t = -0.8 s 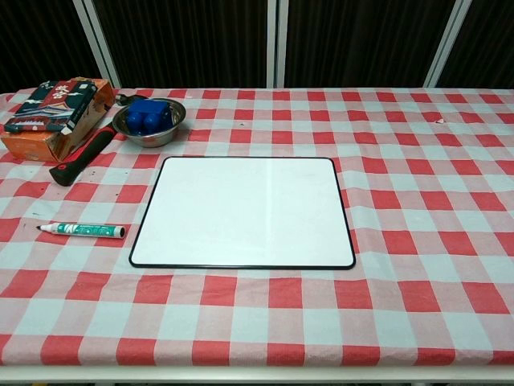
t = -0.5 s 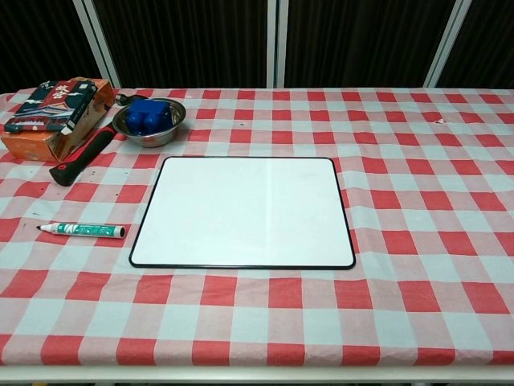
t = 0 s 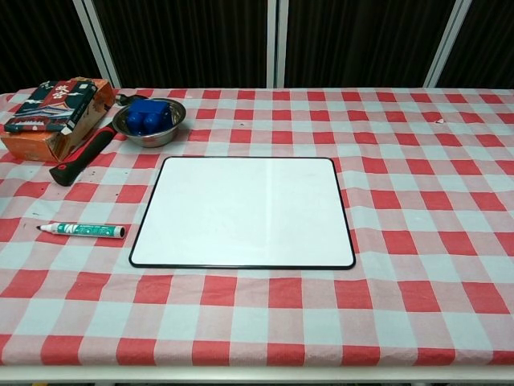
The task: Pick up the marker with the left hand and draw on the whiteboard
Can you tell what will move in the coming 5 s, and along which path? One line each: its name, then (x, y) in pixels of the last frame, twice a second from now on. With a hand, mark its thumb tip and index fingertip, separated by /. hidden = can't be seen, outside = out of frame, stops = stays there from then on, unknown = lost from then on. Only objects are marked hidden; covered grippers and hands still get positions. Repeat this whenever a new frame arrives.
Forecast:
green and white marker: (82, 230) (82, 230) (82, 230) (82, 230) (83, 229) (80, 233) (118, 193) (162, 161) (213, 161) (217, 168) (213, 169)
left robot hand: outside (42, 210)/(44, 180) (71, 226)/(72, 200) (94, 238)/(89, 218) (96, 238)/(87, 224) (95, 240)/(85, 228) (130, 195)/(120, 187) (170, 159)/(160, 153) (222, 160)/(214, 154) (226, 167)/(217, 160) (223, 168)/(214, 162)

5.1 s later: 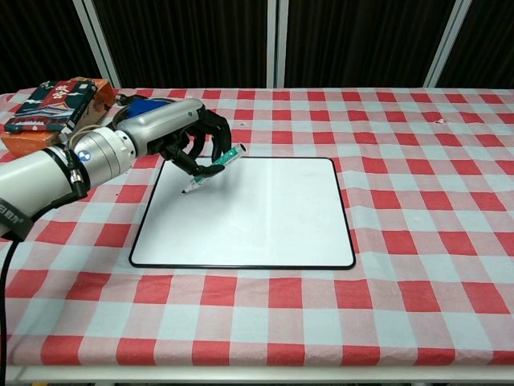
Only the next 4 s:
green and white marker: (214, 169) (225, 164) (217, 186) (220, 177) (221, 174) (235, 184) (248, 180) (154, 151) (87, 191)
left robot hand: (224, 167)/(215, 162) (234, 162)/(225, 157) (227, 186)/(218, 179) (231, 176)/(222, 170) (232, 171)/(222, 166) (247, 180)/(237, 176) (261, 179)/(250, 173) (166, 153)/(156, 145) (102, 195)/(92, 186)

